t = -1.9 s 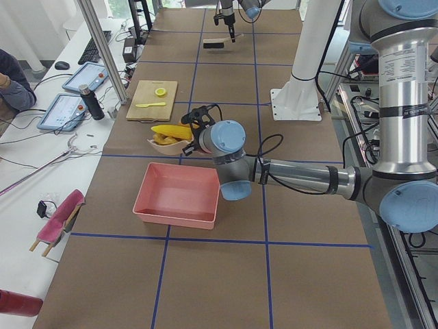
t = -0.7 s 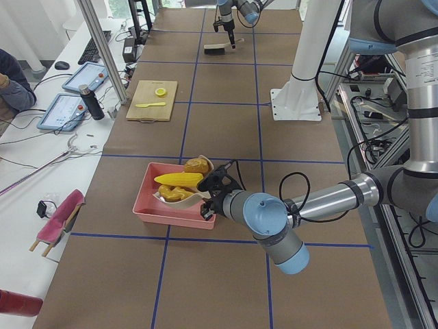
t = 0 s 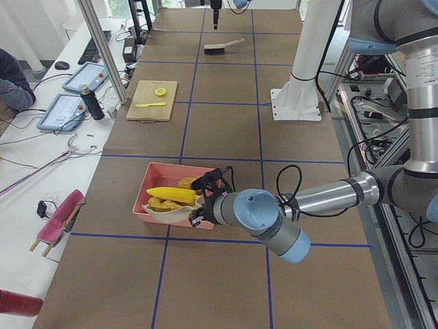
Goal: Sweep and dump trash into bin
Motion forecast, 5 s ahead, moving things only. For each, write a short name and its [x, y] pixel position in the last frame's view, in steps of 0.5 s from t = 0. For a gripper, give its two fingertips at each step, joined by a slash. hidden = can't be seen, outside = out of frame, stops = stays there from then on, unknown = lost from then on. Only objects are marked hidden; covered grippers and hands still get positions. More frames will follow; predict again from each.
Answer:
beige dustpan: [175, 208] [173, 209] [171, 210] [172, 211] [174, 212] [173, 194] [170, 165] [178, 146] [191, 133] [203, 119] [211, 115]
yellow corn cob: [172, 195] [179, 192] [185, 190] stops
toy ginger root: [164, 204] [163, 196] [163, 188] stops
robot's left gripper: [198, 210]/[199, 210] [194, 208]/[195, 208] [191, 207]/[191, 207] [190, 208]/[191, 208] [195, 211]/[195, 211] [193, 198]/[194, 198] [188, 165]/[189, 165] [189, 141]/[189, 141] [192, 122]/[192, 122] [212, 116]/[213, 116] [221, 112]/[222, 112]
robot's right gripper: [214, 27]/[215, 22] [209, 15]/[209, 9] [210, 11]/[210, 5] [211, 6]/[213, 0] [214, 5]/outside [215, 5]/[217, 0] [215, 4]/outside [218, 4]/outside [219, 1]/outside stops

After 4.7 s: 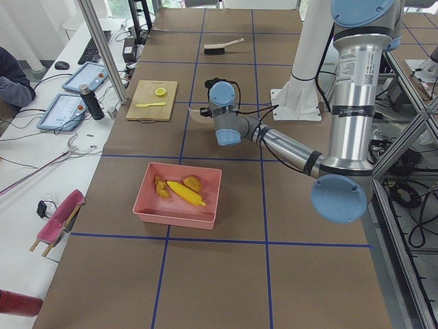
beige dustpan: [207, 115] [213, 116] [218, 116] [223, 117] stops
robot's left gripper: [216, 114]/[216, 114] [221, 113]/[222, 113] [222, 114]/[222, 114] [221, 114]/[222, 114] [219, 115]/[221, 115] [211, 115]/[223, 115] [195, 124]/[212, 123] [183, 139]/[199, 132] [172, 178]/[179, 160] [185, 207]/[185, 184] [203, 225]/[200, 201]

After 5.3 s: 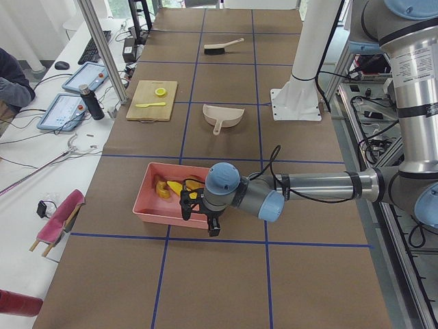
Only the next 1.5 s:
robot's left gripper: [213, 229]/[210, 205] [214, 235]/[215, 210] [214, 245]/[216, 220] [214, 246]/[216, 221]

